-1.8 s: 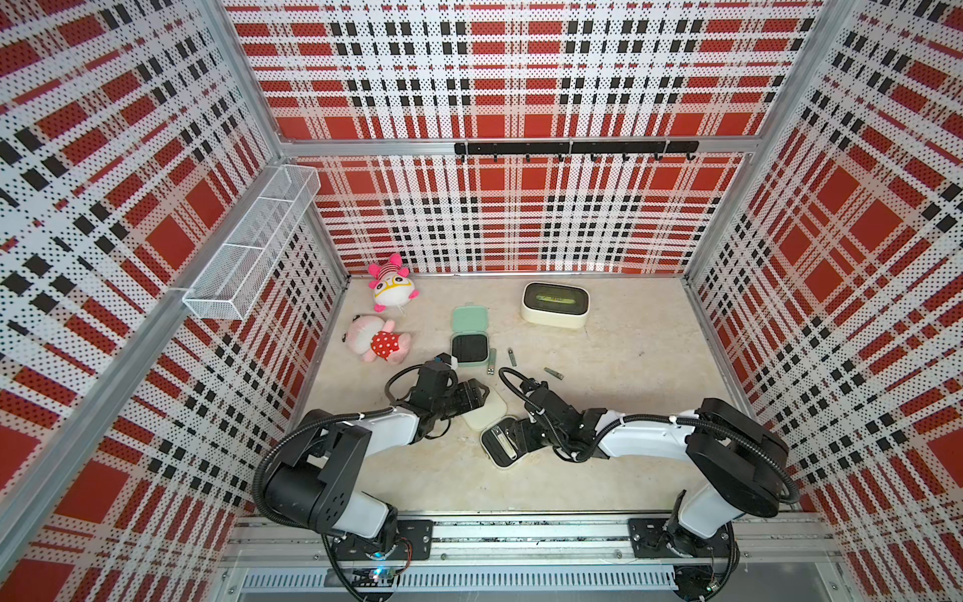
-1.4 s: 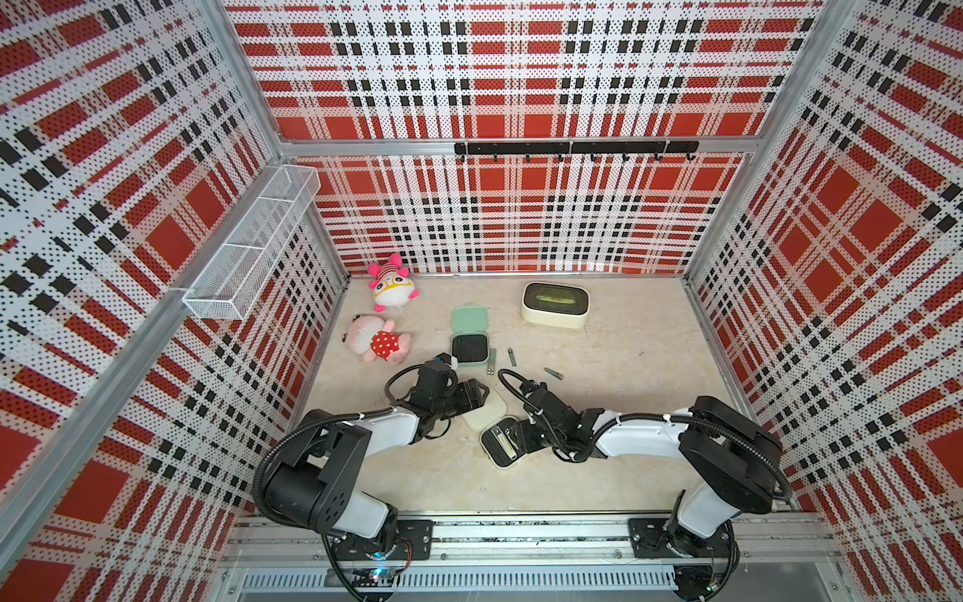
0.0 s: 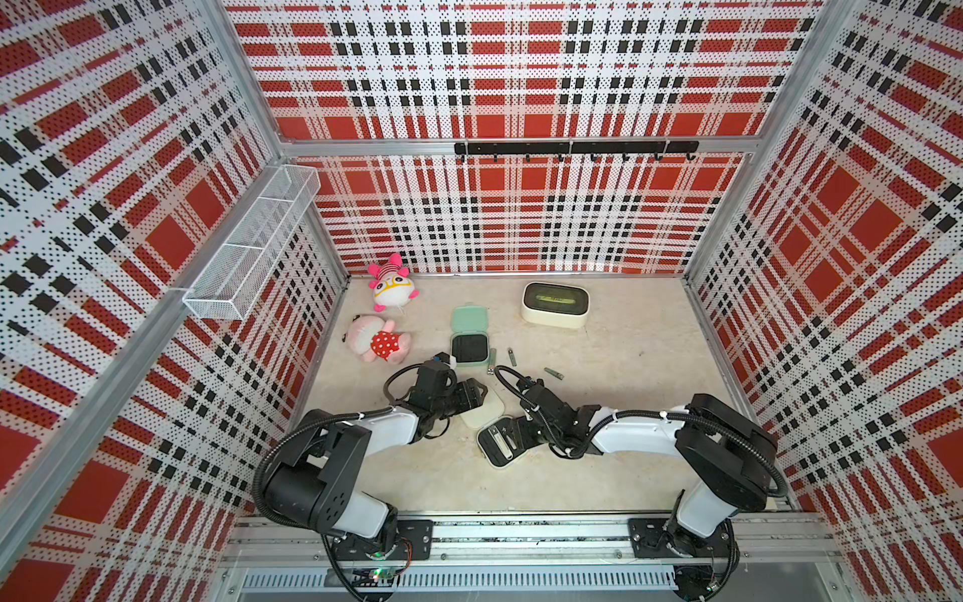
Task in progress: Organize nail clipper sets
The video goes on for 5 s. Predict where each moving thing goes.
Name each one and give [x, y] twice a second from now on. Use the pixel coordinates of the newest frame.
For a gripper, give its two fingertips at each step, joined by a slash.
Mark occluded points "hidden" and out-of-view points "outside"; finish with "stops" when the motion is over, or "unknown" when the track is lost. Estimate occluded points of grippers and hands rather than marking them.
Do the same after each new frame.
cream manicure case: [494, 426] [494, 426] [494, 426] [494, 426] [494, 426] [491, 419] [497, 416] stops
robot's left gripper: [465, 399]/[487, 390] [465, 399]/[487, 390] [461, 393]/[489, 383] [450, 406]/[477, 393] [453, 412]/[477, 399] [462, 407]/[484, 398] [470, 396]/[489, 391] [475, 395]/[494, 392] [484, 394]/[503, 390] stops
robot's right gripper: [508, 432]/[523, 428] [506, 434]/[521, 430] [503, 429]/[522, 424] [507, 426]/[523, 423] [526, 459]/[537, 458] [521, 458]/[532, 458] [519, 451]/[530, 452] [519, 439]/[529, 441] [521, 423]/[531, 426] [518, 401]/[528, 404] [517, 405]/[526, 409]

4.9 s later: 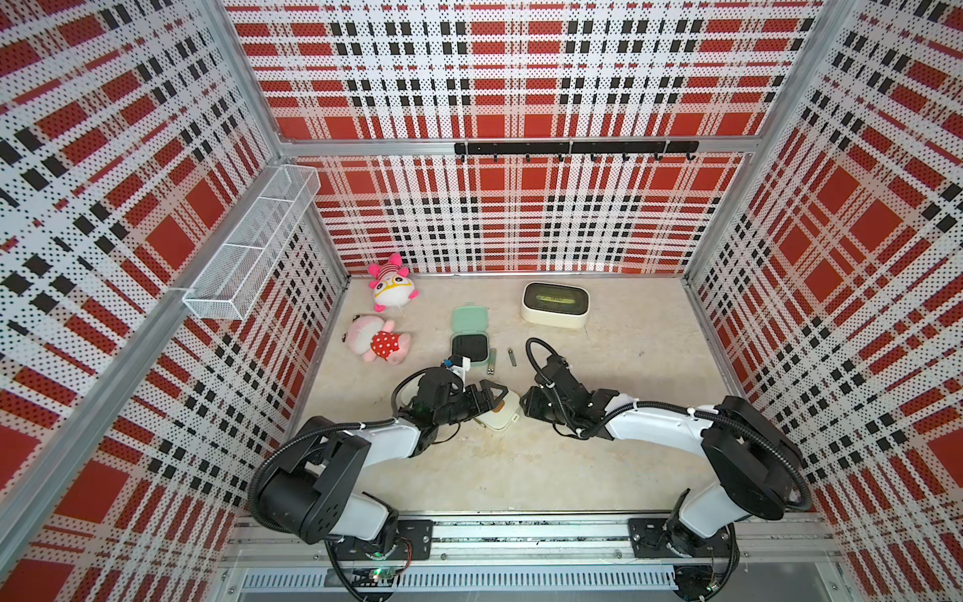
cream manicure case: [498, 408] [495, 409] [495, 409] [494, 406] [494, 406] [495, 406] [503, 407] [534, 412] [563, 411] [585, 406] [594, 392]
robot's left gripper: [488, 400]/[507, 391] [486, 397]/[507, 388] [486, 397]/[507, 388] [471, 388]/[496, 379] [473, 400]/[498, 396] [475, 403]/[497, 399] [478, 405]/[502, 400] [514, 413]/[538, 409] [548, 396]/[571, 391] [469, 345]/[488, 336] [472, 343]/[489, 336]
robot's right gripper: [521, 402]/[530, 405] [509, 413]/[518, 417] [505, 415]/[515, 419] [504, 414]/[514, 418] [503, 415]/[515, 420] [501, 415]/[513, 421] [501, 414]/[518, 421] [548, 434]/[580, 442] [573, 446]/[608, 459] [575, 417]/[608, 436] [601, 376]/[630, 395]

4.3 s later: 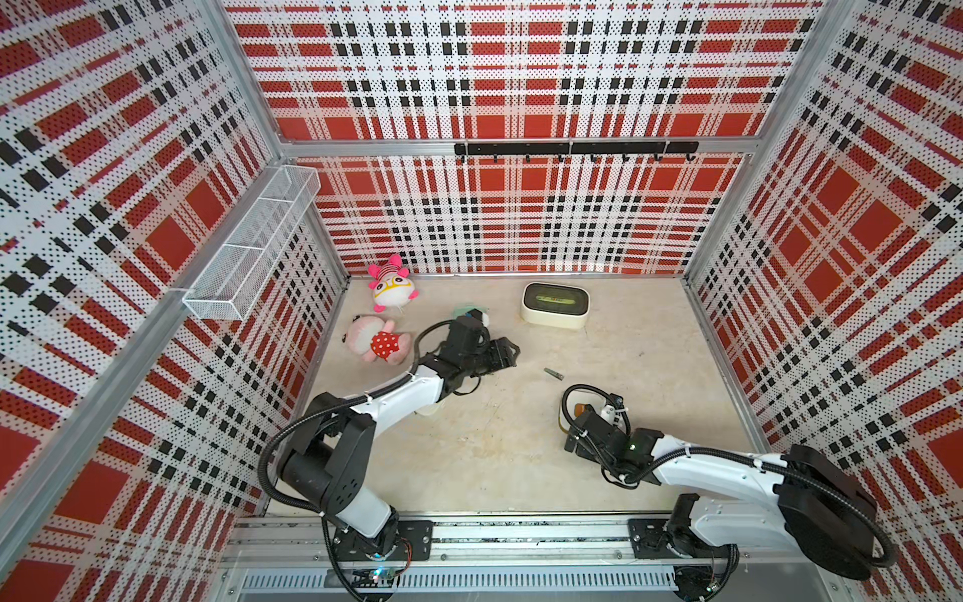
cream manicure case: [581, 411] [590, 398] [600, 385] [603, 379] [603, 379] hidden hidden hidden hidden [603, 379] [603, 379]
mint green manicure case: [469, 336] [469, 337] [468, 339] [462, 359] [457, 374] [457, 375] [457, 376] [461, 381] [465, 386] [469, 391] [469, 393]
robot's left gripper: [499, 357]/[519, 350] [470, 337]/[488, 330] [470, 354]/[487, 347] [462, 383]/[479, 373] [461, 393]/[480, 380] [442, 396]/[460, 382] [444, 399]/[461, 384] [461, 386]/[480, 373] [480, 400]/[500, 389] [495, 407]/[515, 396] [455, 380]/[474, 366]
robot's right gripper: [572, 432]/[607, 447] [596, 395]/[626, 416] [578, 365]/[607, 377] [513, 361]/[538, 363] [481, 353]/[504, 353] [480, 358]/[498, 357] [490, 364]/[498, 364] [517, 394]/[523, 394] [551, 423]/[563, 424] [549, 422]/[571, 424] [524, 427]/[546, 427]

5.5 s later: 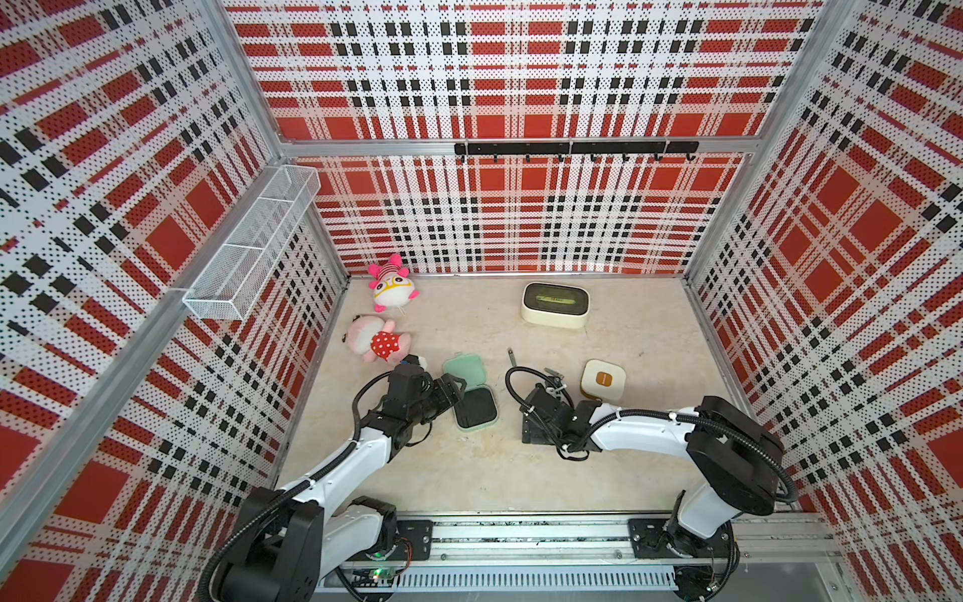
mint green manicure case: [469, 393] [469, 393] [469, 393] [469, 393] [469, 393] [469, 393] [469, 393] [470, 393] [474, 394] [485, 402] [489, 406]
robot's left gripper: [445, 397]/[465, 382] [445, 406]/[465, 391] [445, 406]/[465, 391] [462, 401]/[483, 390] [484, 410]/[506, 399] [500, 414]/[521, 403] [493, 405]/[514, 393] [474, 402]/[498, 393] [479, 415]/[505, 407] [494, 429]/[519, 421] [478, 397]/[501, 384]
robot's right gripper: [527, 426]/[557, 430] [537, 405]/[571, 412] [537, 388]/[564, 392] [545, 389]/[554, 390] [554, 404]/[560, 405] [559, 418]/[565, 418] [561, 422]/[567, 422] [556, 423]/[562, 422] [555, 422]/[561, 422] stops

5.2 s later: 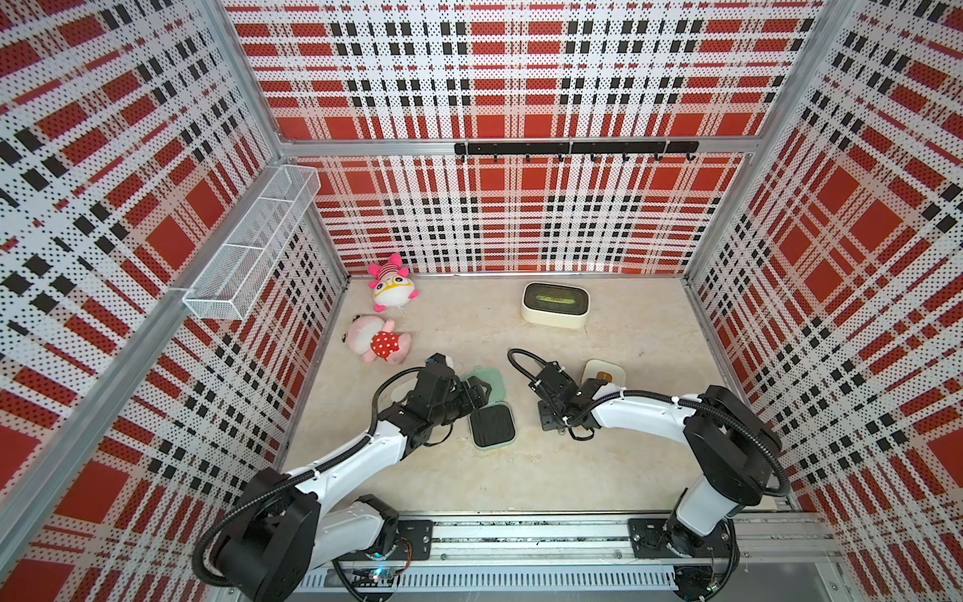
large green nail clipper: [560, 421] [560, 421] [557, 421] [542, 420] [499, 416] [497, 419] [497, 422] [497, 423] hidden hidden hidden
robot's left gripper: [466, 401]/[491, 388] [462, 429]/[487, 416] [476, 438]/[500, 425] [458, 405]/[479, 389] [468, 376]/[486, 362] [467, 375]/[482, 359] [467, 377]/[482, 361] [467, 381]/[482, 366] [466, 384]/[481, 369] [467, 385]/[482, 369] [475, 392]/[490, 378]
robot's right gripper: [545, 415]/[562, 413] [547, 412]/[560, 411] [548, 414]/[555, 413] [535, 409]/[541, 408] [490, 402]/[495, 400] [486, 409]/[492, 407] [486, 411]/[492, 410] [488, 415]/[494, 413] [487, 418]/[493, 417] [489, 421]/[495, 419] [496, 425]/[501, 423]

